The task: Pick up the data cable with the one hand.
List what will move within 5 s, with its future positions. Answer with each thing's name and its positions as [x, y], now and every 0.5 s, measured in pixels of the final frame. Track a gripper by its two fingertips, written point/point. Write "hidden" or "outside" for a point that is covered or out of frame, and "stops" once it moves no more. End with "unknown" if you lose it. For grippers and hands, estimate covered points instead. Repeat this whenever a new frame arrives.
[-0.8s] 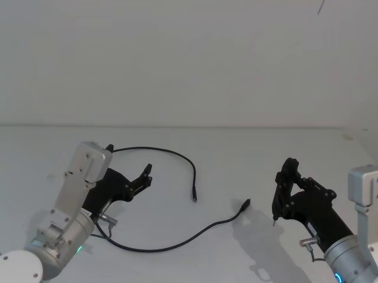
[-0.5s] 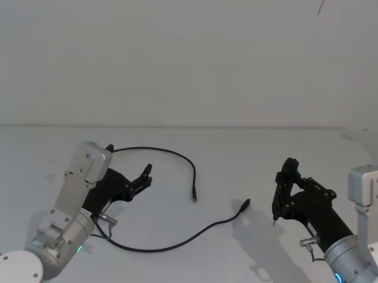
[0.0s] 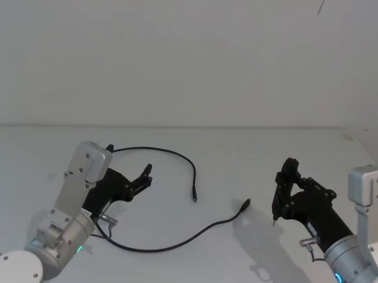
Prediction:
black data cable: [161, 199] [161, 199] [161, 199] [161, 199] [161, 199] [161, 199] [161, 199] [161, 196] [158, 195] [156, 195] [152, 193]
black test pen: [283, 187] [283, 187] [283, 187] [283, 187] [283, 187] [283, 187] [283, 187] [283, 185] [283, 184] [282, 184] [280, 173]
robot's left gripper: [113, 144]/[151, 164] [120, 146]/[155, 169] [132, 156]/[162, 184] [156, 176]/[180, 206] [178, 189]/[201, 219] [192, 199]/[217, 228] [200, 205]/[222, 230] [208, 213]/[219, 225] [212, 218]/[213, 220] [212, 219]/[213, 220] [205, 207]/[207, 209]
robot's right gripper: [280, 172]/[292, 169] [280, 172]/[292, 169] [280, 172]/[292, 169] [280, 172]/[292, 169] [280, 172]/[292, 169] [280, 172]/[292, 169] [280, 172]/[292, 169] [280, 172]/[292, 169] [280, 172]/[292, 169] [280, 172]/[292, 169] [274, 163]/[285, 159]

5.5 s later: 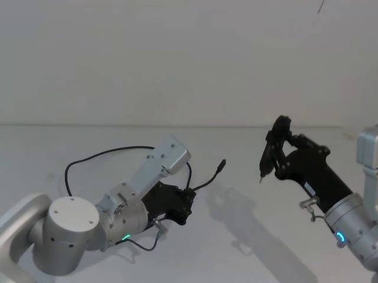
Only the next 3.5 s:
black data cable: [144, 191] [146, 190] [148, 189] [150, 189] stops
black test pen: [274, 146] [276, 131] [277, 115] [276, 115] [275, 118] [273, 120] [270, 121] [268, 123]
robot's left gripper: [193, 191]/[195, 193] [190, 187]/[192, 189] [199, 187]/[200, 189] [202, 188]/[204, 190] stops
robot's right gripper: [271, 130]/[282, 126] [281, 102]/[292, 98] [278, 95]/[289, 91] [274, 99]/[284, 94] [274, 102]/[284, 98] [269, 106]/[279, 102] [267, 106]/[277, 102] [266, 107]/[276, 103]

